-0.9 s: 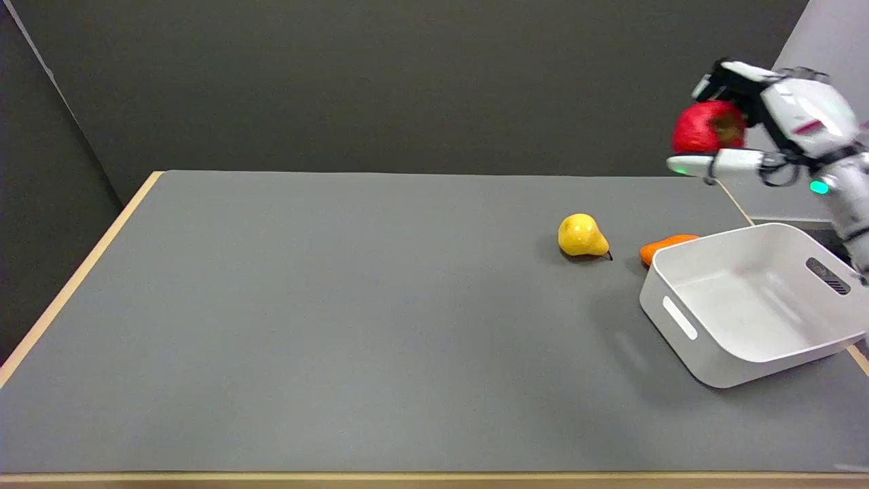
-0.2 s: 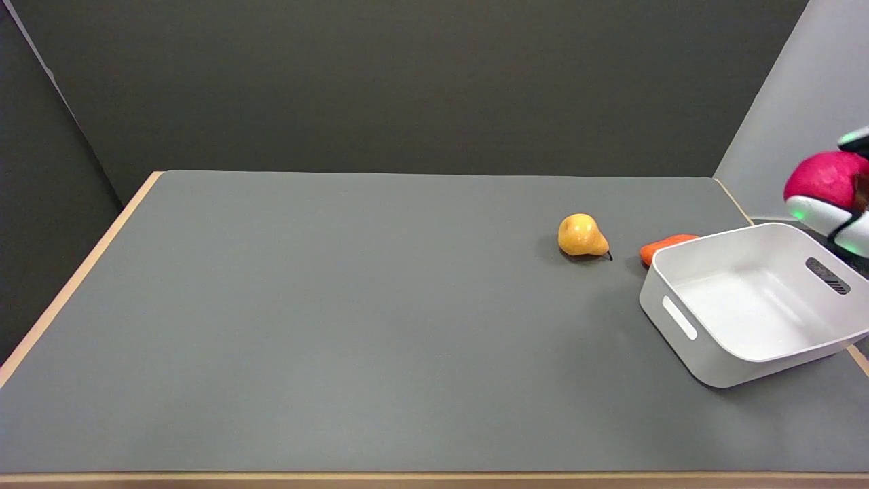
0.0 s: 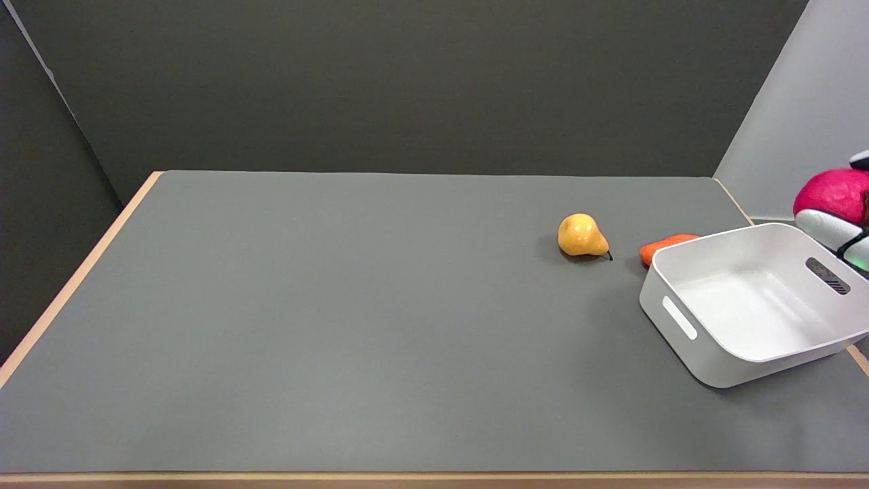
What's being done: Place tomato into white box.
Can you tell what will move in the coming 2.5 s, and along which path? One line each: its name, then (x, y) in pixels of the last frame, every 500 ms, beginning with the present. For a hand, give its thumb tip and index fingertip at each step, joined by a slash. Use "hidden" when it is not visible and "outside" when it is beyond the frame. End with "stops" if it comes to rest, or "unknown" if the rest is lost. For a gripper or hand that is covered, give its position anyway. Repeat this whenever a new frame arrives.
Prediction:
red tomato: (835, 202) (815, 219) (800, 238) (768, 281) (750, 307) (750, 308)
five-fingered robot hand: (800, 217)/(853, 162) (778, 231)/(826, 181) (763, 249)/(805, 201) (778, 243)/(828, 187) (757, 221)/(807, 149) (685, 175)/(719, 78)

